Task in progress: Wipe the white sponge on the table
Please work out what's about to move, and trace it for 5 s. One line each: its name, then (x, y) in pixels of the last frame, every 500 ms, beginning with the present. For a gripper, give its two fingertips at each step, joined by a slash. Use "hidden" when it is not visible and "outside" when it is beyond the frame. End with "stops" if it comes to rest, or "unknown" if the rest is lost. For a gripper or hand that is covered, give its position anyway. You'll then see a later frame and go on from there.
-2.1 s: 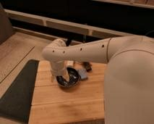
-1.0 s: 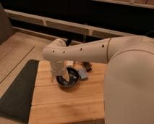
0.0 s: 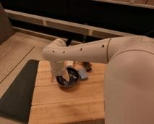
robot's right gripper: (53, 81)/(68, 80) (53, 76)/(68, 73) (68, 67)/(82, 66) (75, 68)/(89, 68) (85, 68)/(99, 66) (86, 68)/(99, 66) (87, 70)/(100, 68) (84, 70)/(95, 67) (81, 71)/(92, 69) (81, 72)/(91, 70) (81, 73)/(92, 72)

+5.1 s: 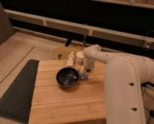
grey-blue sponge: (83, 74) (83, 74) (83, 74) (83, 74) (83, 75) (84, 77) (86, 79) (87, 80) hidden hidden hidden
black bowl: (68, 77) (68, 77) (68, 77) (68, 77) (68, 77) (68, 77) (68, 77) (68, 78) (67, 78) (66, 78) (64, 79)
robot's right gripper: (81, 73)/(92, 72) (84, 74)/(95, 72) (82, 74)/(92, 72) (83, 74)/(89, 73) (84, 74)/(85, 73) (86, 77)/(87, 77) (91, 80)/(92, 79) (88, 75)/(89, 74) (82, 72)/(83, 72) (77, 74)/(78, 74) (78, 79)/(79, 79)

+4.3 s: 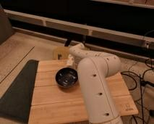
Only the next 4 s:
grey-blue sponge: hidden hidden (86, 82) hidden hidden hidden hidden (79, 77) (79, 77)
black bowl: (67, 78) (65, 79) (63, 80) stops
robot's right gripper: (79, 73)/(80, 73) (77, 77)/(78, 76) (85, 81)/(86, 80) (90, 74)/(90, 73) (84, 71)/(85, 71) (79, 71)/(80, 71) (77, 75)/(77, 75) (76, 77)/(80, 76) (72, 78)/(84, 74)

